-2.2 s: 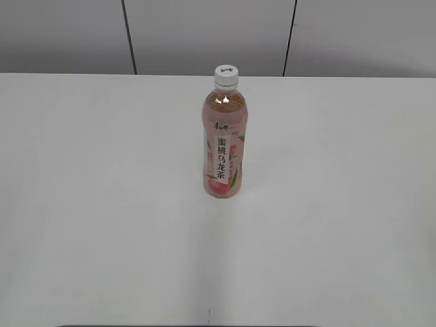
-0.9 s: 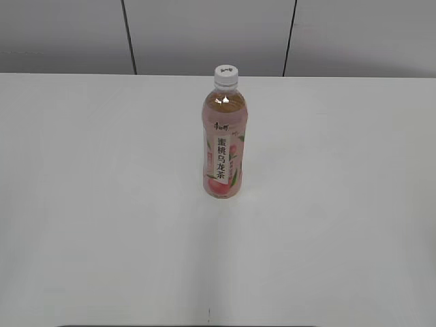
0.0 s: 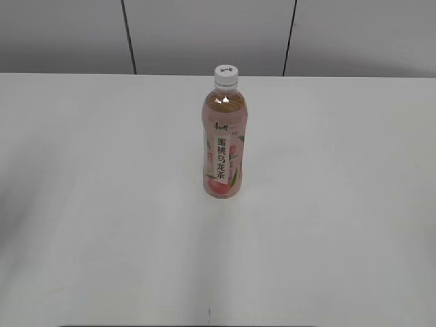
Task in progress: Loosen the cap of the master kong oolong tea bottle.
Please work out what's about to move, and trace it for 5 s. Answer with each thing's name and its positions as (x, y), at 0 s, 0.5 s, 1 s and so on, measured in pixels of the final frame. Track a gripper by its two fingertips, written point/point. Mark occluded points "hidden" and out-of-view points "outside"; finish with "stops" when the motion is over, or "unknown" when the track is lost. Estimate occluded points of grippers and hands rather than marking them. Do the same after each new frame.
robot's left gripper: outside (71, 154)/(89, 166) (129, 157)/(143, 166) (144, 174)/(157, 183) (144, 172)/(156, 182) (160, 143)/(180, 159) (169, 147)/(191, 166) (188, 117)/(213, 139) (206, 119)/(230, 143) (216, 111)/(239, 133) (223, 122)/(240, 138)

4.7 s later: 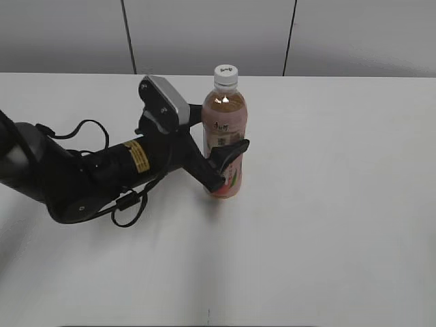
pink oolong tea bottle: (224, 138) (226, 137) (234, 144) (229, 140) (217, 134) (213, 132) stops
white bottle cap: (226, 75) (233, 77) (248, 89) (248, 88) (235, 81) (231, 78) (230, 76) (230, 77) (231, 78) (231, 78) (235, 80)
robot's left gripper: (220, 117)/(242, 139) (224, 121)/(240, 136) (234, 128)/(249, 146) (230, 125)/(244, 145) (216, 120)/(230, 139) stops
robot's right gripper: outside outside outside outside (327, 64)/(350, 69) (243, 31)/(273, 41) (230, 51)/(260, 67) (208, 74)/(239, 89) (219, 78)/(242, 88) (222, 82)/(241, 86) (242, 88)/(251, 79)

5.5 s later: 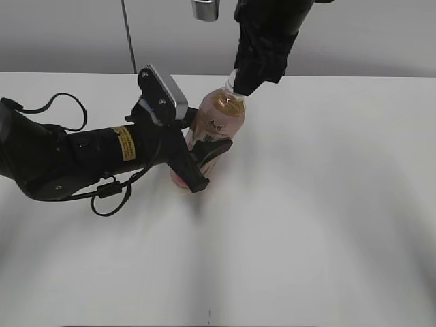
white bottle cap: (239, 82) (228, 79) (222, 78) (224, 78) stops
robot's right gripper: (242, 94)/(240, 79) (240, 92)/(233, 76) (225, 90)/(219, 74) (223, 89)/(222, 63) (210, 49)/(246, 52) (203, 71)/(240, 81) (213, 76)/(243, 84) (216, 78)/(237, 82) (223, 84)/(236, 76) (231, 88)/(228, 72) (233, 85)/(228, 69)

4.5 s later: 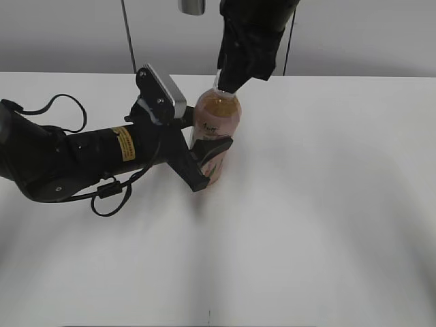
white bottle cap: (227, 79) (227, 77) (227, 76) (227, 76) (227, 76) (227, 76) (227, 76) (227, 77) (227, 77) (227, 75) (229, 68)
robot's right gripper: (231, 88)/(228, 72) (233, 85)/(228, 69) (232, 86)/(227, 67) (216, 84)/(223, 58) (210, 60)/(251, 68) (212, 72)/(241, 79) (217, 75)/(237, 77) (224, 84)/(226, 69) (229, 85)/(223, 69) (228, 80)/(223, 64) (228, 74)/(225, 57)

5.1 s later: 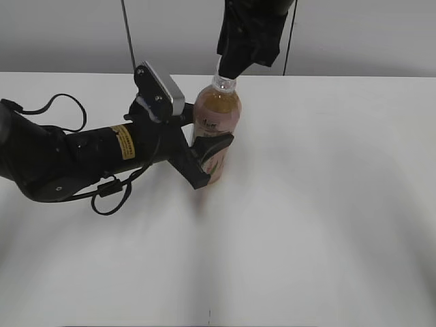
pink oolong tea bottle: (214, 128) (214, 128) (214, 126) (196, 127) (188, 129) (190, 129) (192, 130) stops
white bottle cap: (229, 67) (247, 56) (306, 69) (308, 124) (300, 179) (294, 190) (291, 196) stops
robot's left gripper: (215, 116)/(229, 133) (215, 116)/(229, 133) (214, 111)/(229, 127) (191, 107)/(208, 117) (188, 116)/(204, 125) (190, 117)/(206, 126) (192, 117)/(210, 129) (188, 124)/(209, 138) (162, 142)/(186, 154) (113, 101)/(144, 114) outside
robot's right gripper: (228, 74)/(225, 57) (243, 62)/(244, 46) (296, 76)/(310, 70) (306, 140)/(321, 134) (290, 181)/(304, 176) (283, 190)/(300, 184) (276, 190)/(302, 181) (277, 191)/(303, 183) (280, 167)/(308, 159) (311, 135)/(345, 128) (417, 211)/outside

